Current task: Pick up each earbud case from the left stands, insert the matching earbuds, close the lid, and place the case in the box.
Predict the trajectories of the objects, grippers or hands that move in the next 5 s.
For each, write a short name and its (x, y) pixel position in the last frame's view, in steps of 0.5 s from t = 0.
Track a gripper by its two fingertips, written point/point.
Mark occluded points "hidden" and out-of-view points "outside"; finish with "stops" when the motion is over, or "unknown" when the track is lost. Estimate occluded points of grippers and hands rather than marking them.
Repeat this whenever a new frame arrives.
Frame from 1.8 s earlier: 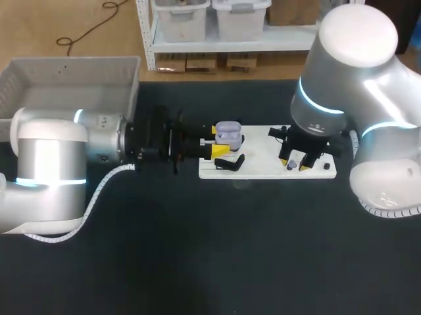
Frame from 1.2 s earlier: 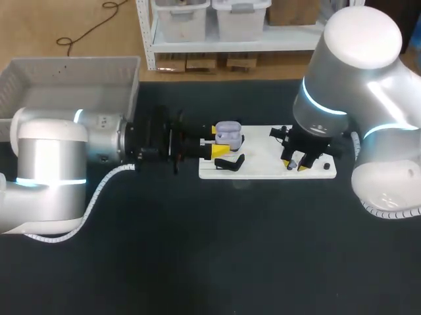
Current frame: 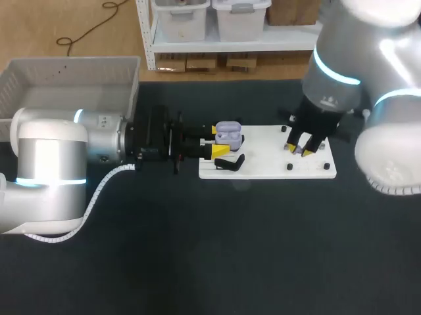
purple earbud: (297, 150) (280, 139) (262, 127) (253, 121) (242, 122) (232, 121) (224, 124) (225, 128) stops
robot's right gripper: (295, 152)/(303, 155) (291, 126)/(299, 128) (260, 123)/(269, 124) (250, 122)/(259, 123) (240, 121)/(249, 120) (229, 125)/(237, 123) (220, 124)/(228, 122) (222, 130)/(230, 129) (222, 133)/(231, 131) stops

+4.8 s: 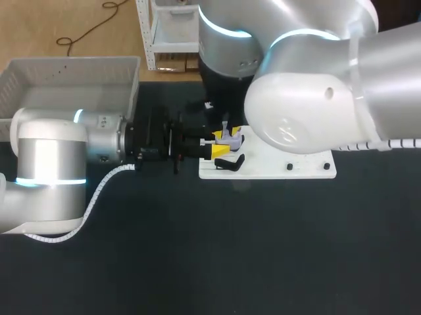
purple earbud case: (228, 136) (228, 136) (228, 136) (228, 136) (228, 136) (228, 136) (228, 136) (228, 137) (227, 137) (220, 125) (214, 116)
robot's left gripper: (228, 137)/(228, 146) (228, 137)/(228, 146) (228, 137)/(228, 146) (228, 137)/(228, 146) (228, 137)/(228, 146) (228, 137)/(228, 146) (228, 137)/(228, 146) (228, 137)/(228, 146) (228, 137)/(228, 146) (226, 134)/(227, 143) (203, 109)/(205, 117)
robot's right gripper: (222, 135)/(230, 133) (222, 133)/(230, 131) (222, 133)/(230, 131) (221, 133)/(229, 131) (213, 133)/(236, 127) (218, 107)/(263, 108) (228, 114)/(271, 116) (230, 122)/(273, 122) (230, 122)/(275, 124) (230, 104)/(277, 100) (248, 111)/(294, 107)

